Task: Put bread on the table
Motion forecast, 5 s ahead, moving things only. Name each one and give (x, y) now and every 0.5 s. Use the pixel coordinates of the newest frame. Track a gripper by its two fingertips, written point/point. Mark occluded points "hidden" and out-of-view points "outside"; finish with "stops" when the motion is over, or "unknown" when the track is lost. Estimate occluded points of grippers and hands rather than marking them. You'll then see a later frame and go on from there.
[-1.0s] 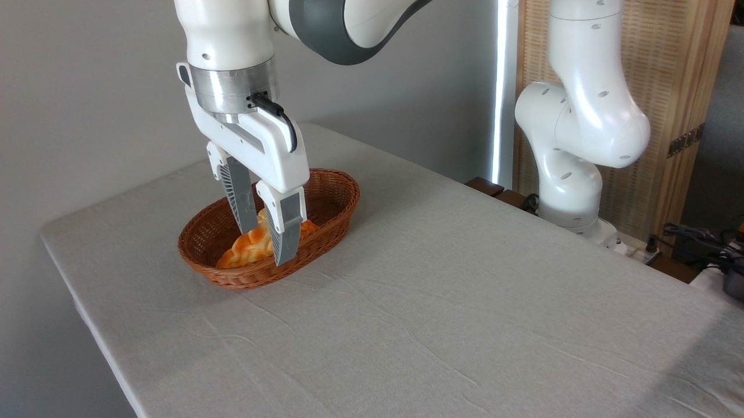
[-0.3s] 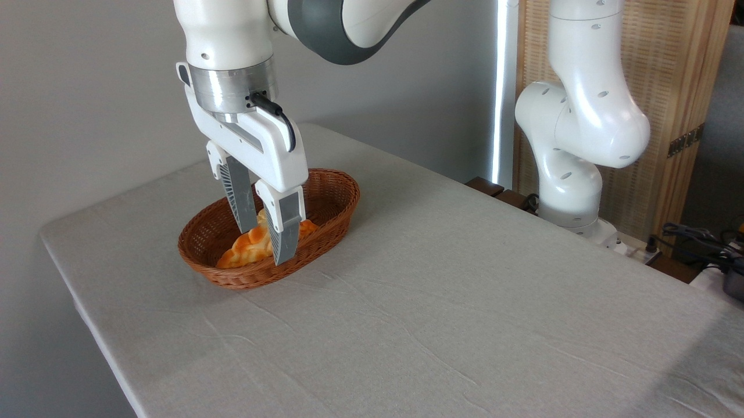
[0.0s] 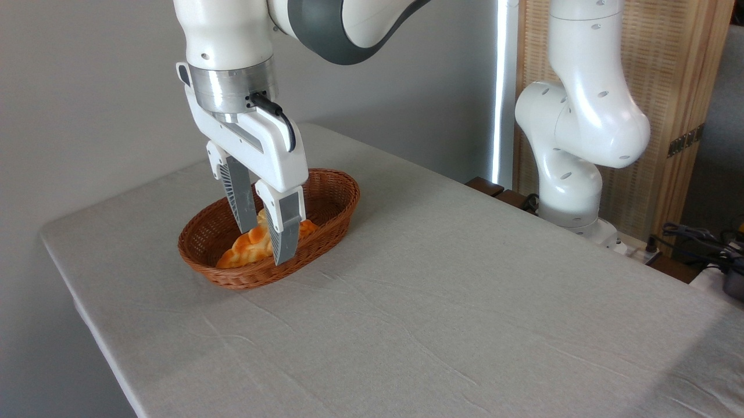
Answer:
round pale bread bun: (274, 221) (274, 221) (274, 221) (274, 221) (274, 221) (274, 221) (274, 221) (274, 221) (274, 218) (272, 207) (270, 195)
robot gripper: (248, 232)/(284, 264) (248, 232)/(284, 264) (249, 232)/(286, 263) (255, 226)/(286, 255) (259, 211)/(290, 234) (256, 203)/(296, 214) (252, 211)/(294, 220) (256, 217)/(298, 223) (258, 215)/(299, 223) (257, 200)/(293, 210) (255, 185)/(288, 198)

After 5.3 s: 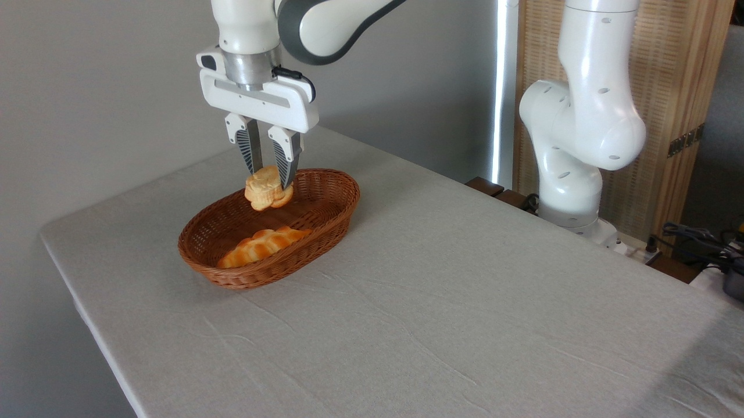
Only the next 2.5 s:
round pale bread bun: (269, 188) (280, 236) (302, 281) (310, 296) stops
robot gripper: (255, 176)/(285, 190) (264, 222)/(299, 240) (280, 264)/(321, 284) (269, 261)/(313, 280) (255, 228)/(296, 251) (263, 208)/(300, 232)

